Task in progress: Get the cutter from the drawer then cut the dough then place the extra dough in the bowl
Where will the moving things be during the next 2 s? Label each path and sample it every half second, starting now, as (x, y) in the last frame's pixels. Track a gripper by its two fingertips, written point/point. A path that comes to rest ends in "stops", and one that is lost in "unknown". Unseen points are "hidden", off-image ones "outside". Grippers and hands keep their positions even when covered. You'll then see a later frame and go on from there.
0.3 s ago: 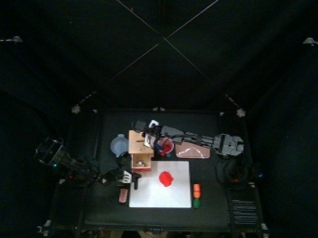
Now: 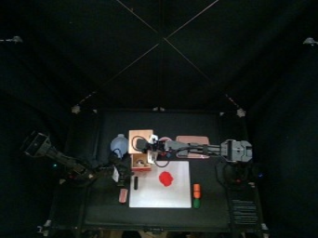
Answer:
right gripper: (145, 152)/(144, 157) (142, 157)/(142, 162) (140, 160)/(140, 164) (141, 160)/(141, 162) (143, 157)/(143, 159)

